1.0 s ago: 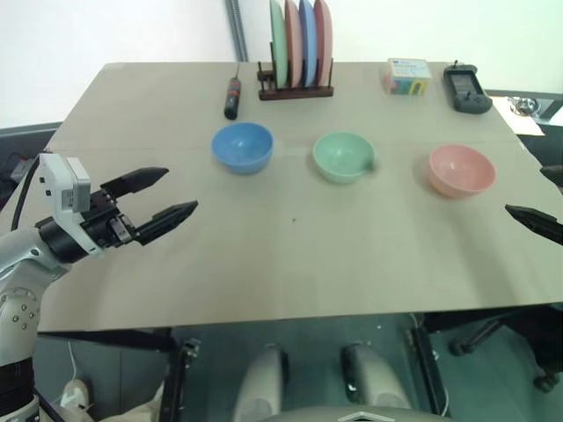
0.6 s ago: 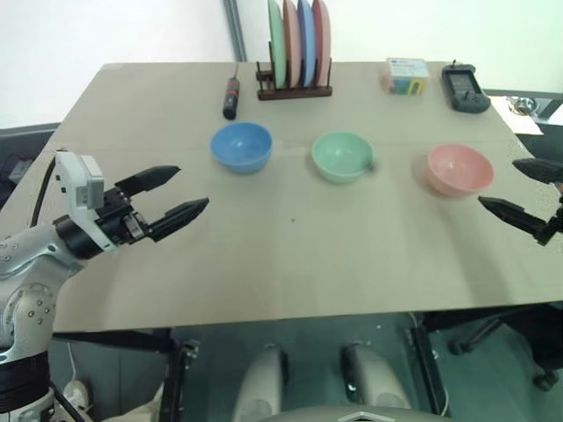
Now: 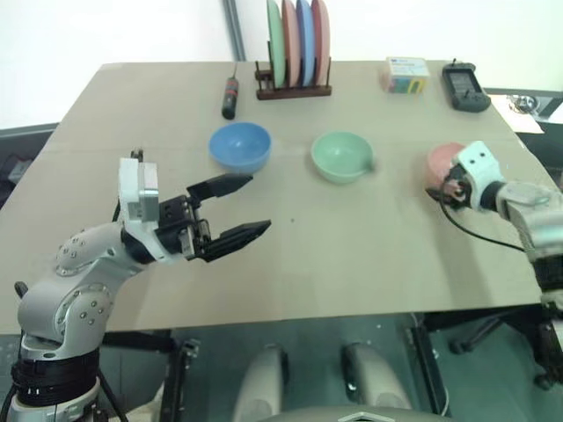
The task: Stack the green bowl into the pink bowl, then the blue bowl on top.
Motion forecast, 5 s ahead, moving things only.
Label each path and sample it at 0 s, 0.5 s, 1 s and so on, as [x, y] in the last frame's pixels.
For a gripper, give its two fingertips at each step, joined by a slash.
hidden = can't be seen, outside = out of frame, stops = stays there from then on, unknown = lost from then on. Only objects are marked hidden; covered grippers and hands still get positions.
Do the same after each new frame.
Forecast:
pink bowl: [459, 170] [457, 169] [340, 216] [325, 211] [322, 210] [322, 210] [322, 210] [327, 207] stops
green bowl: [342, 157] [342, 157] [342, 157] [339, 157] [333, 156] [346, 146] [342, 163] [327, 200] stops
blue bowl: [241, 147] [241, 147] [241, 147] [238, 148] [230, 149] [230, 149] [237, 148] [241, 146] [241, 146] [239, 143] [266, 133]
left gripper: [253, 177]/[271, 222] [247, 182]/[267, 225] [242, 174]/[263, 215] [235, 180]/[257, 220] [222, 191]/[245, 229] [209, 195]/[237, 234] [215, 194]/[241, 231] [201, 179]/[236, 207] [245, 149]/[246, 177] [249, 147]/[259, 167] [271, 152]/[280, 167]
right gripper: [446, 173]/[426, 190] [441, 178]/[424, 187] [326, 233]/[321, 247] [354, 161]/[347, 204] [349, 156]/[352, 193] [354, 170]/[351, 186] [351, 186]/[343, 201] [331, 185]/[331, 229] [374, 125]/[351, 171] [386, 134]/[357, 175] [401, 143]/[371, 186]

